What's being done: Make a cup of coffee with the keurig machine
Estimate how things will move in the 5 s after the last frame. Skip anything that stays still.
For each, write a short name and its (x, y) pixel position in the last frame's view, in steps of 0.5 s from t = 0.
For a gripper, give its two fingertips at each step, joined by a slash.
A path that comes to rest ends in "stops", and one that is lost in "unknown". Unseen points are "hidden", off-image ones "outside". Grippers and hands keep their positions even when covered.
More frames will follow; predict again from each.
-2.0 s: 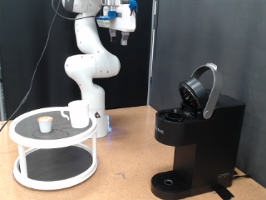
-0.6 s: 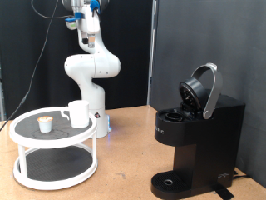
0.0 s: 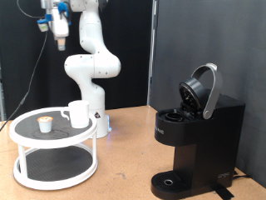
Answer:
white mug: (78, 114) (78, 114) (78, 114) (78, 114) (78, 114) (78, 114) (78, 114) (78, 114) (78, 114) (84, 112) (88, 111)
gripper: (57, 46)/(60, 50) (50, 47)/(51, 51) (45, 58)/(47, 62) (44, 82)/(45, 87) (45, 98)/(47, 104) (45, 106)/(47, 113) (42, 112)/(44, 119) (43, 117)/(44, 124) (52, 122)/(54, 129) (62, 126)/(63, 130) (67, 128)/(67, 128)

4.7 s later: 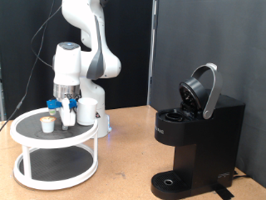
coffee pod with orange rim: (48, 125) (51, 125) (55, 125) (59, 125) stops
white mug: (86, 112) (90, 111) (93, 110) (96, 108) (96, 109) (89, 112) stops
white two-tier round rack: (55, 147) (57, 148) (59, 149) (61, 148) stops
gripper: (64, 128)/(65, 128) (69, 128)/(69, 128) (72, 127)/(73, 130) (78, 125)/(81, 133) (80, 123)/(83, 131) (70, 107)/(72, 115) (64, 93)/(66, 100) (58, 94)/(59, 102) (55, 99)/(55, 106) (55, 108)/(56, 116) (57, 116)/(58, 125)

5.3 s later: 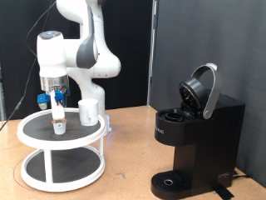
coffee pod with orange rim: (59, 126) (59, 124) (59, 118) (59, 108) (78, 98) (97, 90) (114, 84) (122, 83) (134, 78) (145, 79) (156, 80)
gripper: (58, 118)/(59, 126) (58, 120)/(59, 125) (57, 110)/(58, 114) (55, 102)/(56, 105) (78, 93)/(79, 94) (90, 90)/(91, 91) (114, 81)/(117, 82) (115, 80)/(119, 81) (132, 75)/(137, 76) (138, 77)/(143, 77) (152, 78)/(158, 78)

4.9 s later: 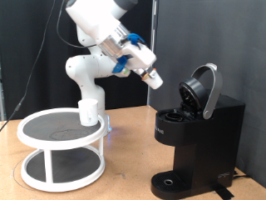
coffee pod with orange rim: (153, 80) (169, 82) (170, 83) (171, 93) (172, 102) (173, 111) (174, 117) stops
gripper: (148, 78)/(153, 77) (164, 79)/(170, 80) (165, 81)/(172, 81) (165, 90)/(173, 91) (167, 100)/(174, 101) (167, 107)/(174, 109) (165, 109)/(177, 112) (161, 98)/(175, 101) (159, 88)/(171, 88) (165, 66)/(177, 64) (165, 52)/(177, 49)

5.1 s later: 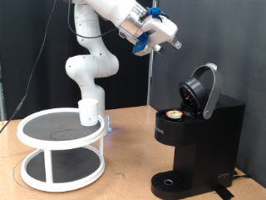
black Keurig lid with silver handle: (200, 91) (200, 91) (200, 91) (200, 91) (200, 91) (200, 91) (200, 91) (200, 91) (198, 91) (196, 91) (191, 94)
gripper: (165, 52)/(177, 49) (178, 46)/(192, 44) (192, 51)/(208, 50) (200, 51)/(217, 52) (215, 56)/(232, 57) (220, 59)/(237, 60) (222, 62)/(231, 62) (220, 68)/(221, 68) (216, 69)/(216, 69) (209, 68)/(209, 68) (197, 70)/(197, 70)

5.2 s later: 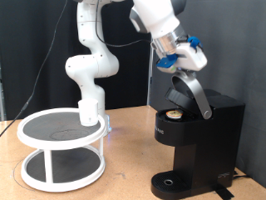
black Keurig lid with silver handle: (188, 95) (188, 96) (187, 96) (187, 96) (187, 96) (186, 97) (185, 99) (186, 99) (186, 98) (185, 101) (183, 105)
gripper: (191, 77)/(191, 77) (186, 84)/(186, 84) (187, 81)/(187, 81) (187, 75)/(187, 75) (185, 73)/(185, 73) (180, 75)/(180, 75) (178, 80)/(178, 80) (179, 79)/(179, 79) (176, 74)/(176, 74) (170, 78)/(170, 78) (158, 95)/(158, 95)

